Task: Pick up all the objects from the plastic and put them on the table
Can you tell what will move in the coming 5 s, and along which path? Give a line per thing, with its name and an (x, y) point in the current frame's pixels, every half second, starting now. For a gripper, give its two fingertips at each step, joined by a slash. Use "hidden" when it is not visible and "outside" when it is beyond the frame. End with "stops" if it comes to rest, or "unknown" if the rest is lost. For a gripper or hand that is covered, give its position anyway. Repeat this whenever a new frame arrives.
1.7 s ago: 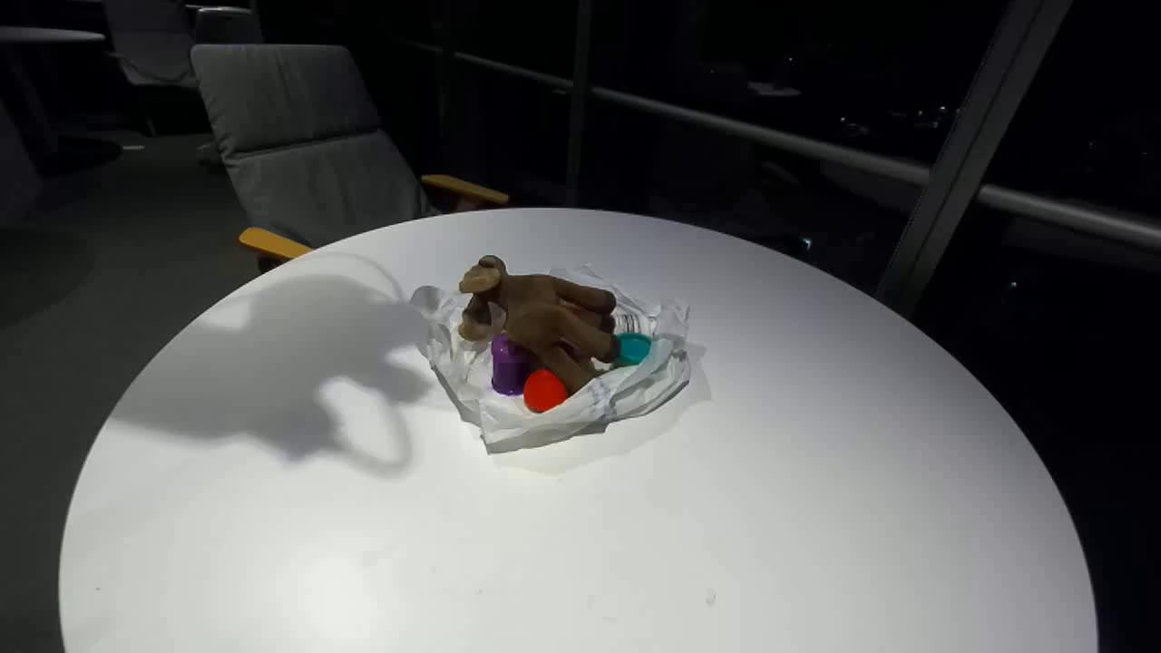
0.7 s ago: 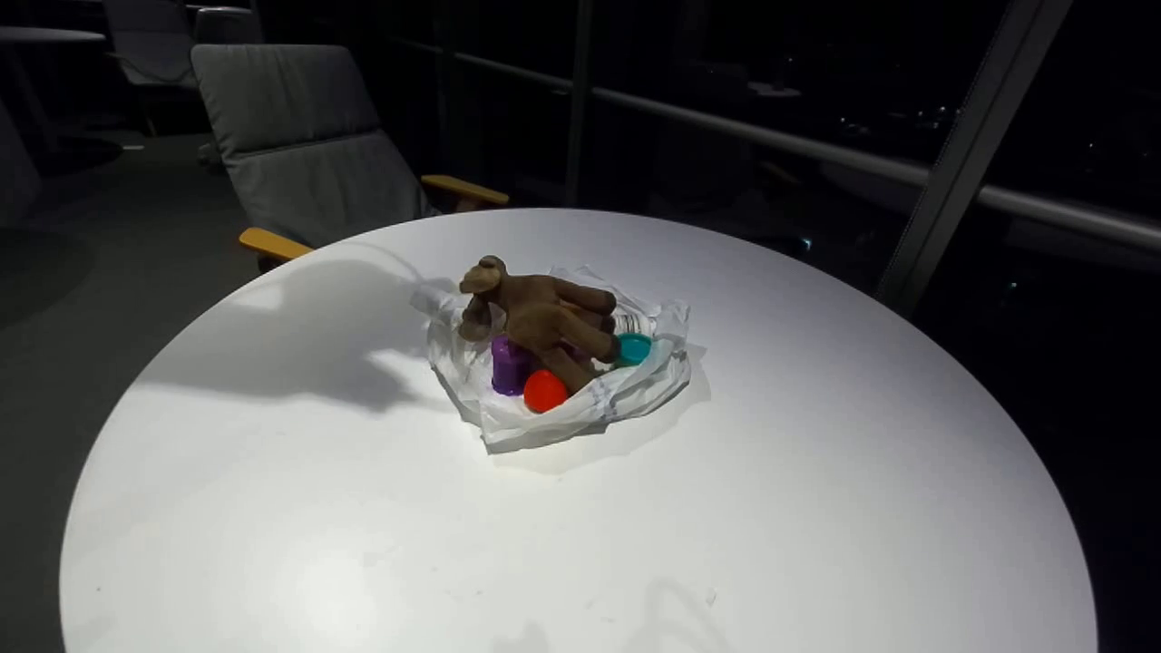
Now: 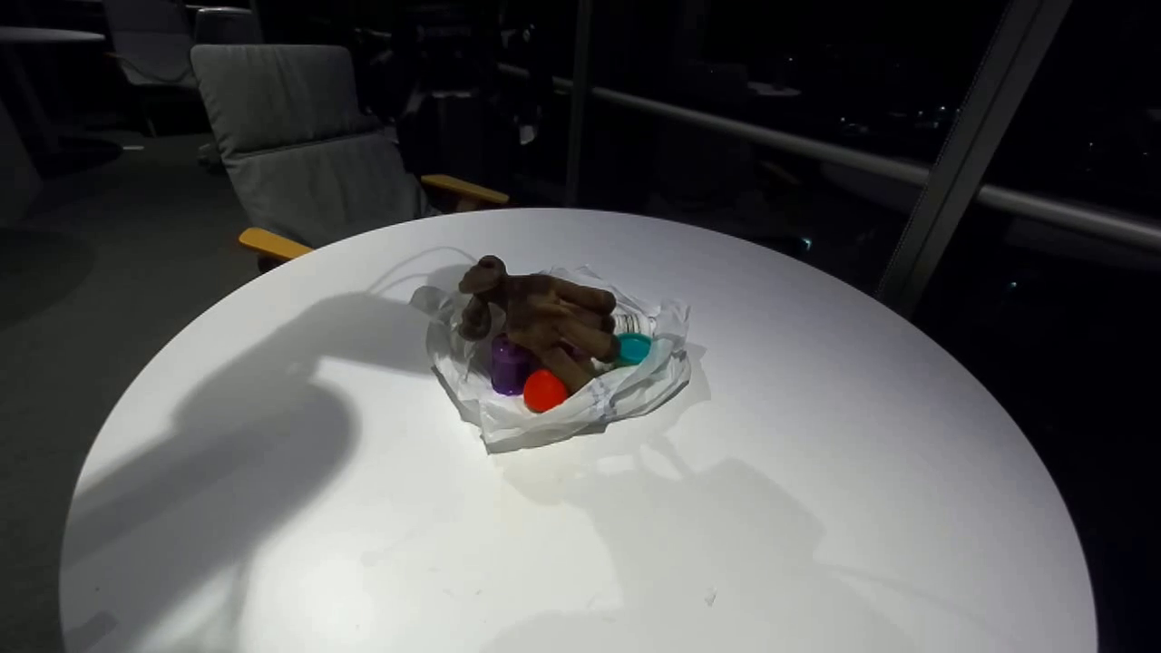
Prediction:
brown plush moose: (541, 319) (541, 319) (541, 319) (553, 315) (566, 310) (624, 361) (683, 413) (731, 463) (744, 482) (757, 472) (757, 472)
gripper: (520, 174)/(422, 174) (524, 279)/(439, 274) (589, 305)/(514, 318) (582, 317)/(539, 327) (579, 298)/(567, 300) (600, 264)/(588, 265) (679, 353)/(665, 351) (745, 448)/(713, 435) (763, 425)/(683, 388) (676, 320)/(601, 291) (490, 238)/(437, 219)

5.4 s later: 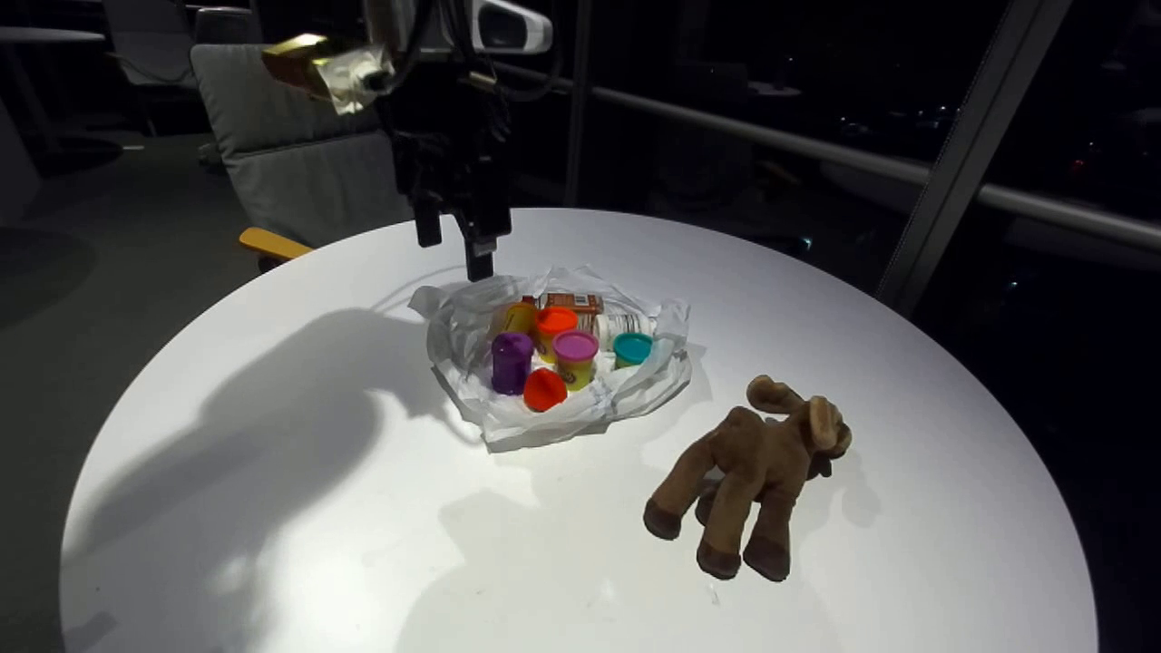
purple plastic container: (512, 363) (512, 363) (512, 363) (514, 363) (504, 358) (406, 320) (320, 297) (314, 362) (314, 385) stops
gripper: (482, 277)/(434, 247) (494, 341)/(451, 305) (516, 366)/(473, 330) (517, 370)/(486, 342) (525, 368)/(503, 348) (454, 305)/(431, 290) (314, 294)/(291, 278) (313, 370)/(290, 352) (332, 324)/(286, 292) (472, 311)/(429, 272) (583, 338)/(539, 298)

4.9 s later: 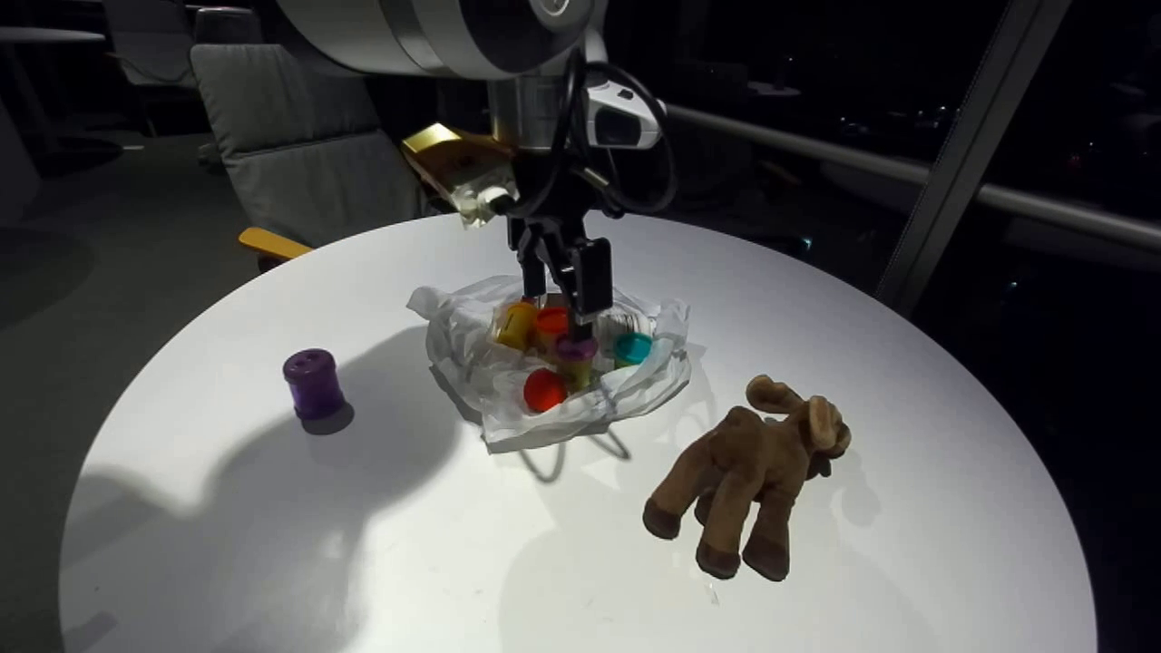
yellow tub with pink lid: (575, 359) (575, 359) (575, 359) (575, 359) (575, 359) (580, 358) (548, 307) (424, 344) (397, 407) (409, 437) (414, 443)
gripper: (580, 340)/(536, 299) (582, 344)/(534, 310) (583, 353)/(523, 326) (587, 366)/(525, 341) (598, 364)/(545, 344) (595, 365)/(560, 353) (578, 309)/(540, 299) (439, 339)/(399, 324) (407, 418)/(374, 395) (432, 440)/(382, 400) (493, 367)/(434, 327)

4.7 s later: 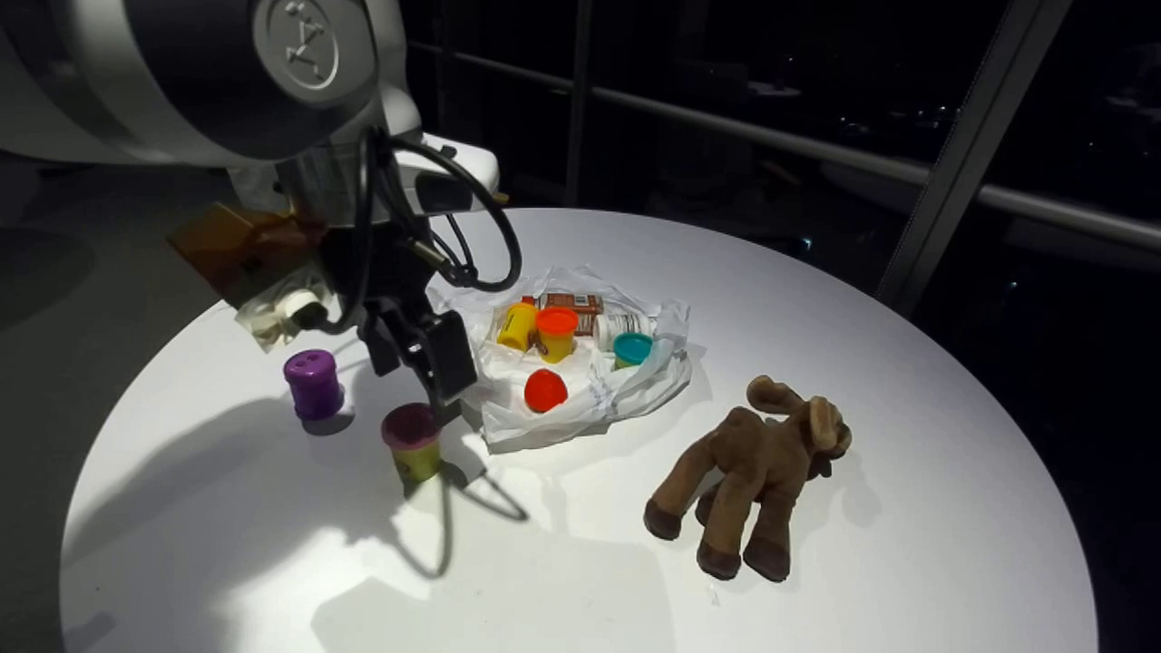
red toy fruit: (544, 390) (544, 390) (544, 390) (544, 390) (544, 390) (546, 382) (553, 378) (552, 437) (552, 496) (556, 532) (561, 537)
gripper: (446, 418)/(389, 375) (512, 357)/(453, 318) (530, 381)/(475, 343) (559, 398)/(509, 359) (562, 401)/(519, 368) (556, 402)/(531, 382) (561, 362)/(534, 343) (515, 412)/(488, 386) (548, 511)/(529, 473) (568, 553)/(550, 503) (616, 467)/(581, 398)

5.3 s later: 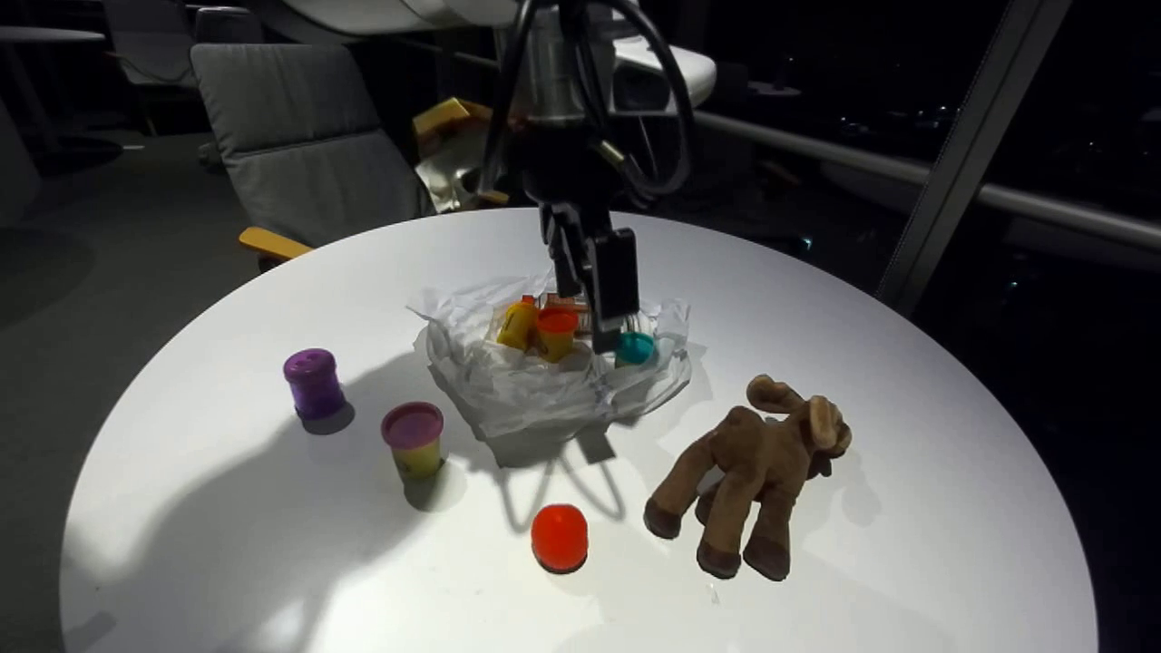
yellow tub with red-orange lid: (557, 334) (557, 334) (557, 334) (555, 335) (554, 335) (520, 328) (482, 319) (445, 311) (423, 330) (401, 348) (384, 367)
gripper: (609, 353)/(572, 302) (570, 308)/(533, 272) (584, 329)/(546, 297) (586, 331)/(549, 299) (577, 335)/(553, 313) (580, 332)/(560, 312) (570, 281)/(548, 261) (471, 310)/(446, 285) (458, 352)/(430, 329) (449, 342)/(419, 321) (395, 386)/(366, 366)

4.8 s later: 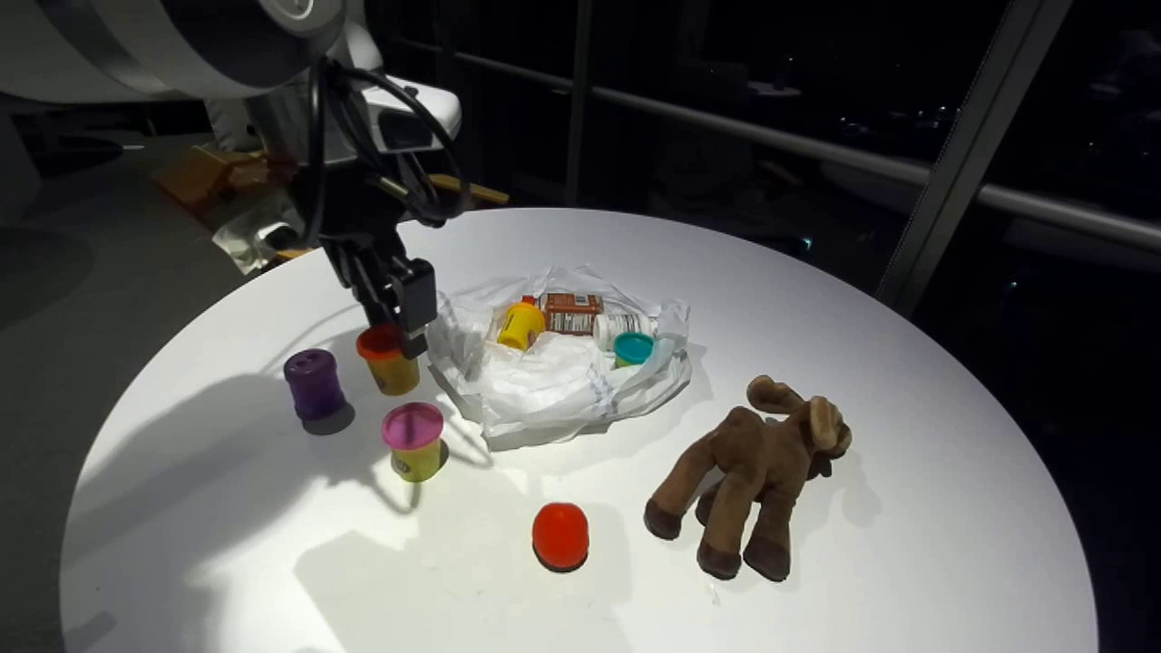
yellow tub with red-orange lid: (388, 359) (378, 379) (368, 399) (359, 415) stops
yellow tub with yellow-orange lid: (521, 326) (521, 326) (521, 326) (521, 327) (522, 327) (524, 328) (528, 330) (535, 327) (525, 298) (491, 351) (450, 437)
gripper: (415, 352)/(385, 332) (384, 405)/(353, 383) (458, 316)/(399, 289) (533, 310)/(471, 288) (556, 328)/(498, 307) (558, 345)/(502, 325) (554, 344)/(520, 333) (555, 339)/(529, 330) (551, 297)/(524, 284) (488, 368)/(462, 346) (419, 475)/(398, 443)

